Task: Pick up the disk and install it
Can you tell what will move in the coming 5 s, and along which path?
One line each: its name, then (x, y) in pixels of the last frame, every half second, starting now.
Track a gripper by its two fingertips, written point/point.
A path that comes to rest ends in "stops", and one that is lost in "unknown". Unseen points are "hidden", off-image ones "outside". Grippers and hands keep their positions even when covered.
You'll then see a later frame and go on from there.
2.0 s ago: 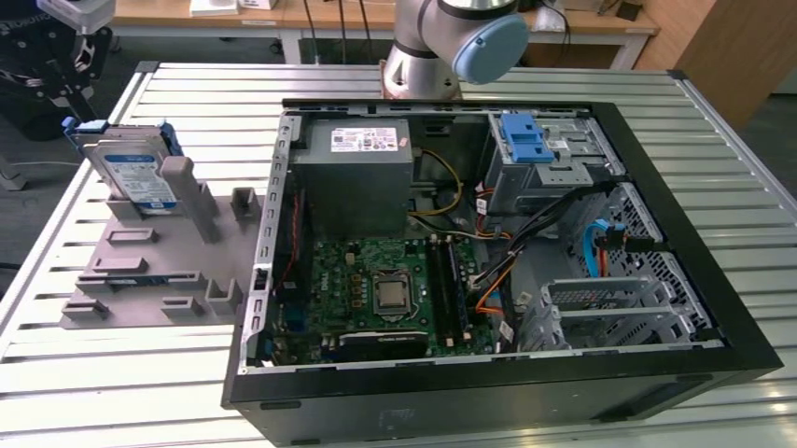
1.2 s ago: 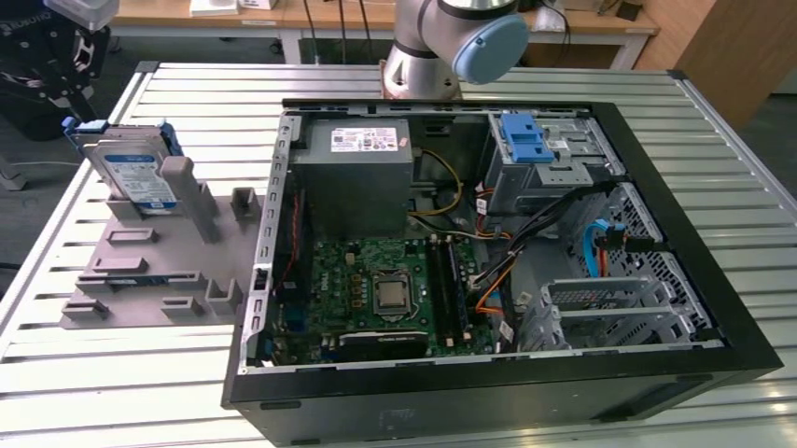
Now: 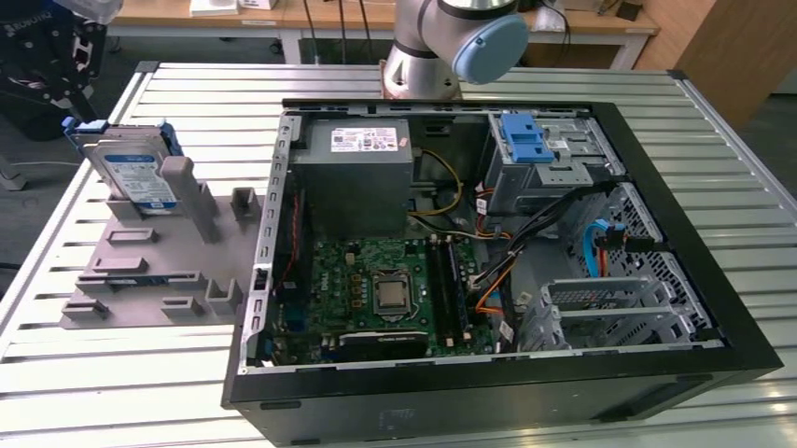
black robot gripper: (77, 122)/(96, 118) (78, 122)/(96, 118) (79, 123)/(96, 118) (80, 124)/(96, 118) (81, 124)/(96, 118) (82, 124)/(96, 118) (82, 125)/(96, 118) (82, 126)/(96, 117) (81, 132)/(98, 117) (80, 138)/(100, 117) (78, 144)/(102, 117)

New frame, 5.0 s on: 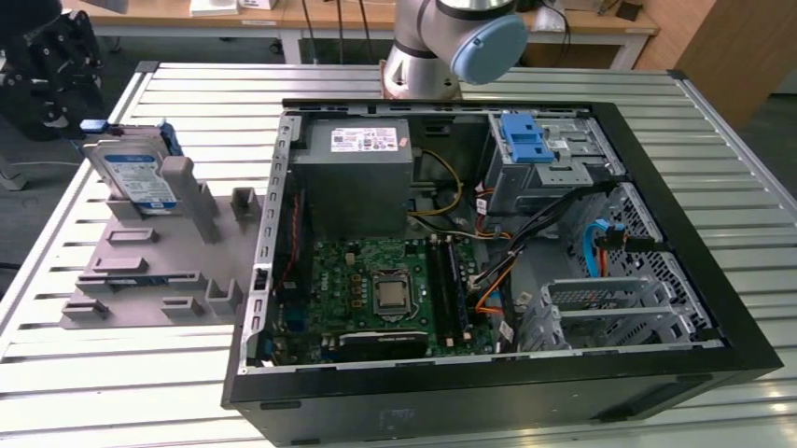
black robot gripper: (78, 144)/(102, 117) (83, 147)/(105, 120) (86, 150)/(107, 123) (89, 152)/(109, 125) (92, 154)/(111, 127) (93, 156)/(112, 128) (95, 157)/(113, 129) stops

